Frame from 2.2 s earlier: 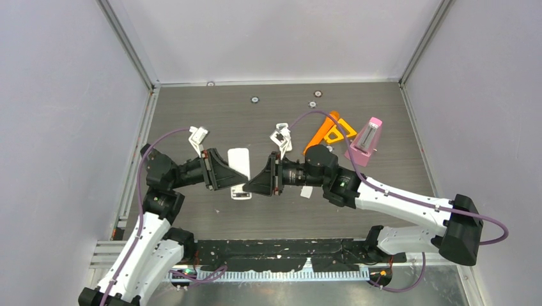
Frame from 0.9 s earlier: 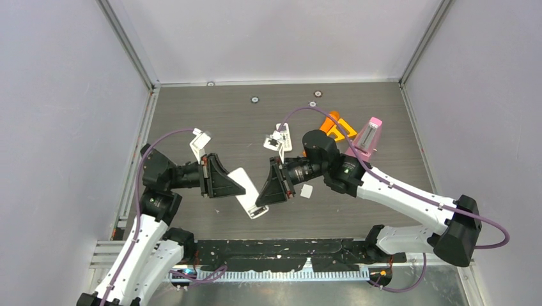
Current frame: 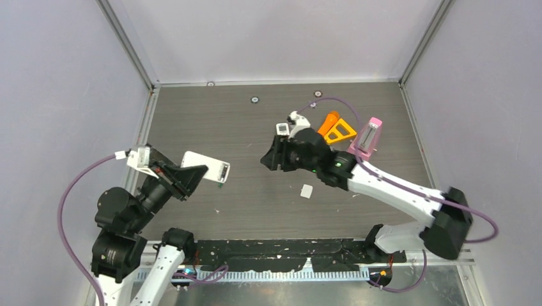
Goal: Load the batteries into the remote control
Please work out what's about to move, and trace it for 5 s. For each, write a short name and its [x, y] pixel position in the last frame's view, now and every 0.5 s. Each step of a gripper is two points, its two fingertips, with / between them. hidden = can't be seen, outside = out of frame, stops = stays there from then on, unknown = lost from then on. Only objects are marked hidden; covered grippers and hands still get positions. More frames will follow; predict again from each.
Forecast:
white remote control with open battery compartment: [206, 167] [176, 170] [164, 171] [168, 169] [171, 169] [170, 169] [163, 170] [162, 170] [172, 168] [200, 163] [222, 156]
green battery: [222, 182] [222, 182] hidden [222, 182] [222, 185] [222, 188] hidden hidden hidden hidden [268, 150]
robot's left gripper: [203, 163]/[206, 164] [173, 168]/[176, 167] [160, 170]/[163, 170] [165, 168]/[168, 166] [168, 168]/[171, 166] [167, 167]/[170, 166] [159, 168]/[162, 167] [158, 168]/[161, 167] [164, 167]/[167, 166] [201, 161]/[203, 161] [221, 154]/[221, 154]
robot's right gripper: [262, 161]/[275, 160] [222, 182]/[235, 179] [221, 178]/[223, 176] [223, 173]/[224, 172] [228, 182]/[229, 180] [231, 191]/[235, 184] [218, 193]/[222, 178] [218, 187]/[219, 183] [231, 185]/[232, 184] [262, 152]/[263, 151] [270, 145]/[272, 144]

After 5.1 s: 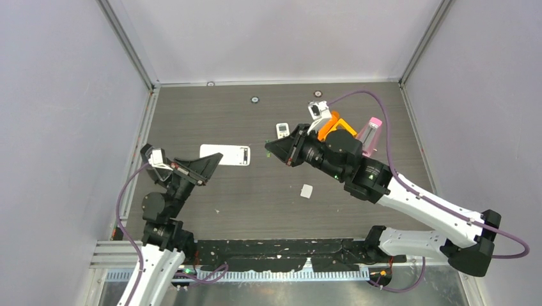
green battery: [268, 150] [246, 154] hidden hidden hidden hidden hidden hidden hidden hidden hidden
robot's right gripper: [267, 146]/[268, 145] [239, 146]/[241, 145] [239, 140]/[241, 140] [233, 146]/[235, 145] [235, 147]/[238, 147] [233, 149]/[237, 148] [232, 148]/[237, 147] [232, 146]/[238, 146] [230, 151]/[237, 150] [232, 150]/[244, 148] [230, 156]/[235, 155]

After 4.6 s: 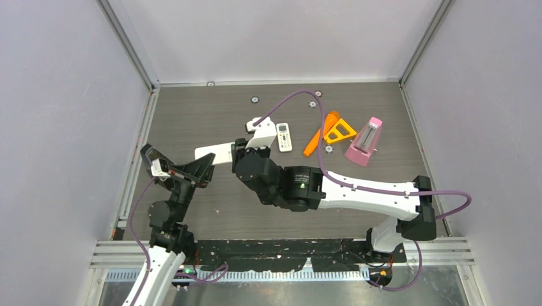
white remote control with open battery compartment: [219, 154] [219, 155] [218, 154] [223, 159] [229, 165] [245, 174] [252, 177] [251, 174] stops
green battery: hidden [233, 151] [232, 151] [238, 158] [244, 168] [255, 181] hidden hidden hidden hidden hidden
robot's left gripper: [214, 153]/[212, 152] [213, 154]/[211, 153] [214, 154]/[212, 153] [217, 158]/[217, 157] [225, 162]/[227, 162] [247, 175]/[250, 175] [256, 176]/[260, 177] [250, 172]/[255, 173] [249, 169]/[253, 170] stops
robot's right gripper: [234, 149]/[244, 148] [230, 159]/[234, 158] [232, 163]/[233, 162] [245, 158]/[247, 157] [263, 179]/[273, 177] [271, 191]/[280, 191] [273, 195]/[283, 196] [278, 192]/[287, 193] [292, 187]/[302, 187] [297, 189]/[302, 189] [298, 187]/[300, 186]

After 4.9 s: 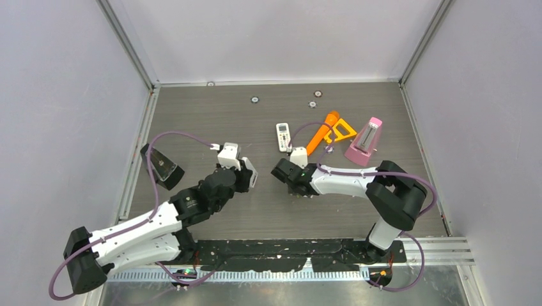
white remote control with open battery compartment: [248, 172] [246, 168] [251, 163] [253, 161] [252, 160] [251, 158] [250, 157] [249, 156] [248, 157] [247, 162] [247, 164]
green battery: hidden [260, 173] [266, 167] [268, 163] [267, 162] [267, 159] hidden hidden [263, 157] [263, 163] [263, 166]
green battery: hidden hidden [285, 158] [267, 157] [267, 157] [268, 157] hidden hidden hidden [268, 163] [268, 166]
robot's left gripper: [247, 169]/[251, 170] [244, 166]/[247, 166] [247, 160]/[248, 159] [249, 158]/[248, 157] [247, 159]/[246, 157] [247, 156]/[246, 155] [246, 155]/[245, 153] [245, 155]/[244, 154] [244, 155]/[242, 154] [243, 160]/[242, 160] [244, 161]/[243, 161]
robot's right gripper: [298, 187]/[299, 187] [300, 166]/[302, 166] [283, 149]/[285, 149] [266, 145]/[268, 145] [268, 145]/[270, 145] [268, 146]/[270, 146] [266, 149]/[268, 149] [265, 147]/[272, 147] [265, 146]/[285, 145] [268, 149]/[285, 154] [259, 159]/[268, 164]

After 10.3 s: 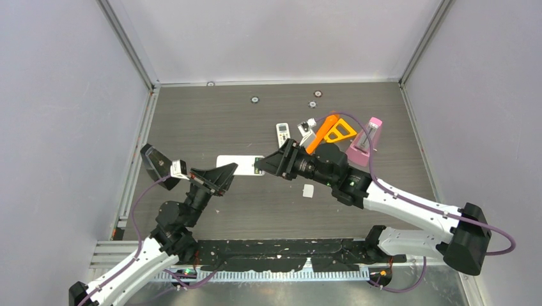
white remote control with open battery compartment: [240, 165] [240, 165] [243, 169] [253, 179] [258, 187] [250, 182] [248, 183] [246, 182] [246, 182] [244, 179] [241, 176]
green battery: [257, 166] [256, 165] [259, 171] [267, 185] [272, 195] [262, 188] [261, 190] [258, 188] [257, 187] [257, 185] [254, 183]
green battery: [260, 166] [259, 165] [262, 171] [271, 186] [274, 197] [265, 189] [263, 191] [261, 189] [260, 188] [259, 186] [256, 184]
small white battery cover: [308, 191] [308, 191] [308, 191] [308, 191] [308, 191] [308, 191] hidden hidden [307, 190] [282, 187] hidden
robot's left gripper: [237, 163]/[235, 162] [237, 163]/[235, 162] [239, 166]/[238, 166] [254, 180]/[254, 181] [255, 183]/[256, 184] [244, 180]/[246, 178] [244, 181]/[245, 179] [241, 179]/[242, 178] [241, 179]/[242, 177] [240, 177]/[241, 176] [238, 173]/[239, 173]
robot's right gripper: [255, 164]/[262, 166] [256, 164]/[257, 165] [259, 158]/[266, 161] [270, 173]/[278, 165] [295, 171]/[310, 167] [304, 196]/[313, 184] [309, 197]/[315, 183] [310, 196]/[316, 181] [311, 196]/[316, 185] [287, 189]/[292, 176] [265, 197]/[271, 183]

